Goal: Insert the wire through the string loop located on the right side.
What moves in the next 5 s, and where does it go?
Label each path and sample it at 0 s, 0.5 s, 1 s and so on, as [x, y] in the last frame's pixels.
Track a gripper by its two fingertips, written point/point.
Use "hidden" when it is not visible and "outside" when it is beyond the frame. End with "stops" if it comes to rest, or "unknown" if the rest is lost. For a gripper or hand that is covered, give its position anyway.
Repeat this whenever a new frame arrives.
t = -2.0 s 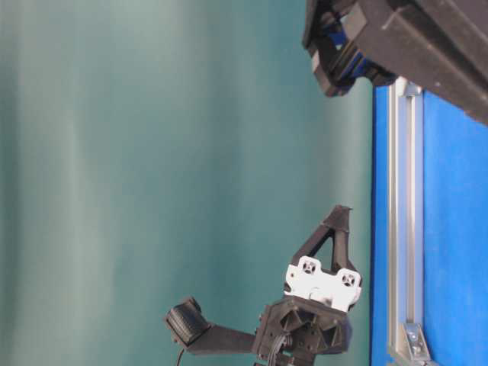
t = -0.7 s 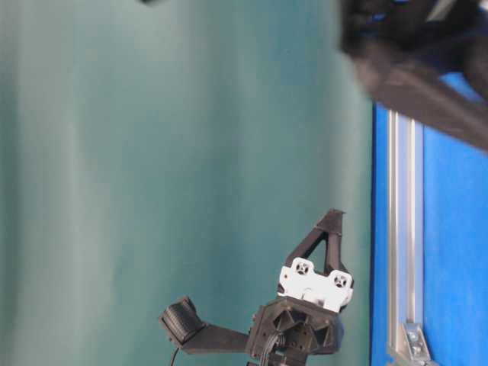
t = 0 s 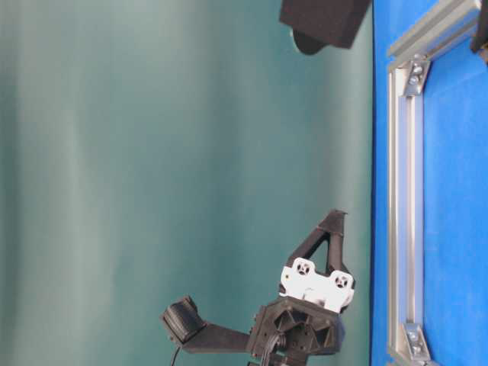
left gripper: [342, 211]/[339, 212] [344, 212]/[341, 213] [345, 212]/[342, 213] [346, 212]/[343, 213] [347, 212]/[344, 213] [348, 212]/[345, 213] [349, 211]/[345, 212] [350, 210]/[347, 211] [351, 209]/[348, 210] [352, 207]/[349, 208] [353, 206]/[350, 207]

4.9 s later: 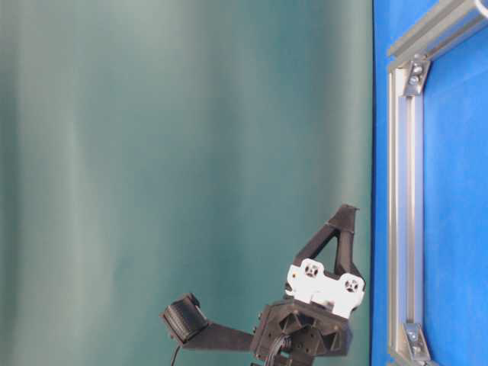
left gripper: [353, 206]/[350, 207] [353, 205]/[350, 206] [353, 205]/[350, 206] [353, 205]/[350, 206] [353, 205]/[350, 206] [353, 205]/[350, 206] [353, 205]/[350, 206] [354, 205]/[351, 205] [367, 204]/[364, 206] [434, 204]/[432, 208] [486, 203]/[486, 209]

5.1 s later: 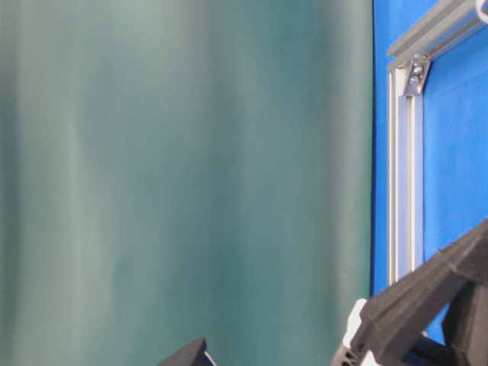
left gripper: [486, 201]/[486, 207] [438, 92]/[432, 96] [438, 38]/[432, 42] [446, 32]/[431, 45] [463, 23]/[442, 49] [484, 35]/[481, 53] [486, 37]/[486, 53] [486, 35]/[486, 52] [486, 47]/[486, 58] stops

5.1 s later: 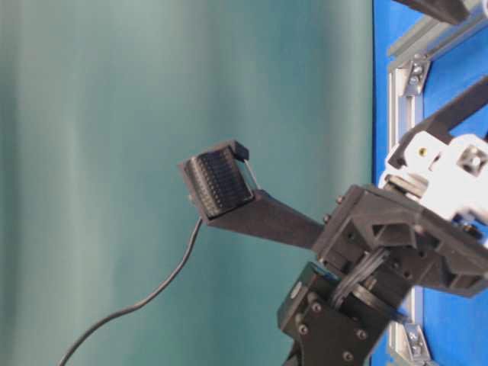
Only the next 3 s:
left gripper: [486, 50]/[486, 59] [486, 133]/[486, 137] outside outside outside outside outside

